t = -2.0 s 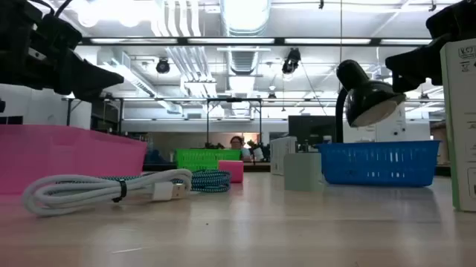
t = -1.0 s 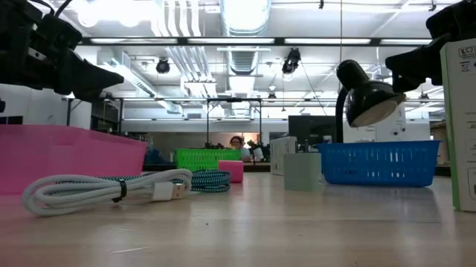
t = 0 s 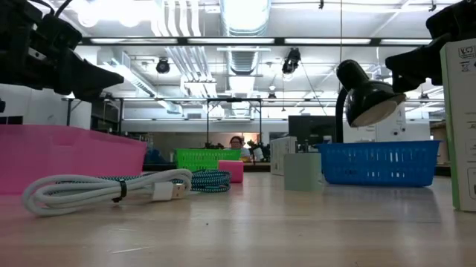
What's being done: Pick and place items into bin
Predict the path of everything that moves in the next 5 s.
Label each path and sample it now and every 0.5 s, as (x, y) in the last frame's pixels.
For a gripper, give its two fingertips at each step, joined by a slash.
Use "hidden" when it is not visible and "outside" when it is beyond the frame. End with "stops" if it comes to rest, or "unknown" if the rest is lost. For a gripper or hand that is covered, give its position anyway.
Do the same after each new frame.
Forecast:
robot's left gripper: (118, 87)/(117, 86) (118, 87)/(117, 86) (118, 87)/(117, 86) (118, 87)/(117, 86) (118, 87)/(117, 86) (118, 87)/(117, 86) (118, 87)/(117, 86) (118, 86)/(117, 86) (119, 80)/(119, 80) (123, 58)/(122, 57) (122, 31)/(122, 31)
robot's right gripper: (386, 63)/(386, 63) (386, 63)/(386, 63) (386, 63)/(386, 63) (386, 63)/(386, 63) (386, 63)/(386, 63) (386, 63)/(386, 63) (386, 63)/(386, 63) (386, 61)/(386, 61) (385, 52)/(385, 52) (386, 39)/(386, 39) (367, 61)/(367, 61)

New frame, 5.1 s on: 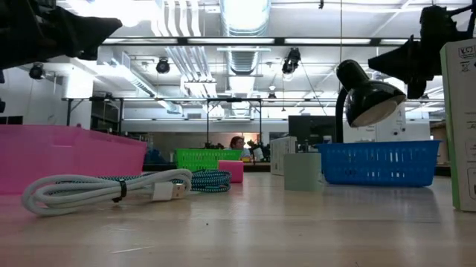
robot's right gripper: (367, 63)/(367, 63) (364, 45)/(364, 45) (344, 19)/(344, 19) (322, 14)/(322, 14) outside/(315, 2) outside/(342, 7) outside outside outside outside outside

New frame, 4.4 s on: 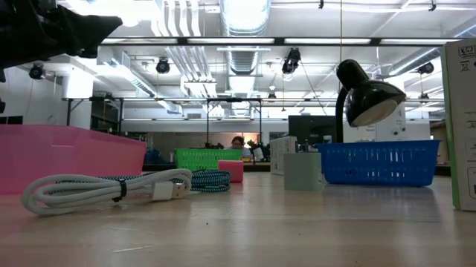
white and green printed box: (465, 125) (465, 125) (465, 125) (465, 125) (460, 118) (449, 100) (431, 80) (386, 53) (340, 27) (317, 10) (312, 2)
robot's right gripper: outside outside outside outside outside outside (448, 32)/(443, 34) (369, 34)/(367, 33) (366, 25)/(364, 26) (345, 10)/(344, 11) (338, 6)/(336, 6)

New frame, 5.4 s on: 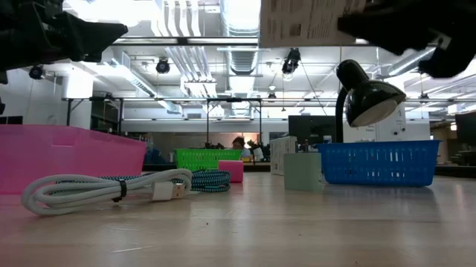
white and green printed box: (312, 11) (273, 14) (256, 36) (255, 37) (255, 38) (254, 39) (254, 41) (254, 42) (254, 42) (254, 42) (252, 51)
robot's left gripper: (128, 37)/(128, 37) (132, 49)/(131, 49) (138, 33)/(128, 35) (180, 31)/(172, 33) (214, 37)/(210, 40) (226, 34)/(224, 37) (235, 30)/(235, 32) (236, 36)/(236, 39) (237, 44)/(237, 50) (237, 47)/(237, 48) (235, 54)/(235, 55)
robot's right gripper: (333, 26)/(331, 25) (293, 27)/(293, 26) (276, 47)/(276, 46) (275, 44)/(275, 42) (275, 48)/(275, 46) (274, 50)/(274, 49) (274, 53)/(274, 52) (274, 53)/(274, 52) (274, 52)/(273, 51) (274, 53)/(273, 52) (274, 66)/(276, 60)

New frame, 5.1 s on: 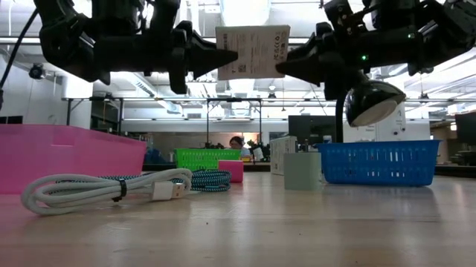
white and green printed box: (252, 53) (245, 66) (234, 78) (222, 89) (211, 101) (211, 117) (211, 133) (210, 139) (210, 139) (209, 139) (205, 144)
robot's left gripper: (235, 55)/(235, 56) (227, 67)/(228, 69) (211, 76)/(211, 78) (199, 70)/(198, 72) (199, 94)/(198, 96) (195, 107)/(194, 109) (203, 125)/(201, 127) (202, 130)/(200, 131) (201, 128)/(197, 132) stops
robot's right gripper: (275, 68)/(276, 61) (277, 74)/(279, 69) (282, 77)/(284, 72) stops

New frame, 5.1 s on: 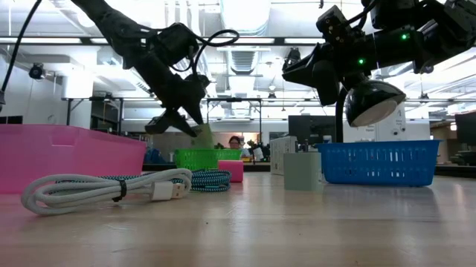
robot's left gripper: (200, 125)/(194, 134) (196, 120)/(187, 132) (189, 115)/(180, 128) (192, 112)/(185, 125) (193, 111)/(187, 124) (194, 108)/(188, 121) (195, 104)/(189, 117) (196, 92)/(192, 106) stops
robot's right gripper: (282, 76)/(284, 73) (282, 76)/(284, 73) (282, 76)/(284, 73) (282, 76)/(284, 73) (278, 72)/(281, 70) (268, 75)/(278, 76) (281, 74)/(297, 79) (278, 114)/(293, 116) (280, 141)/(296, 140) (283, 144)/(295, 143) (288, 144)/(291, 144)

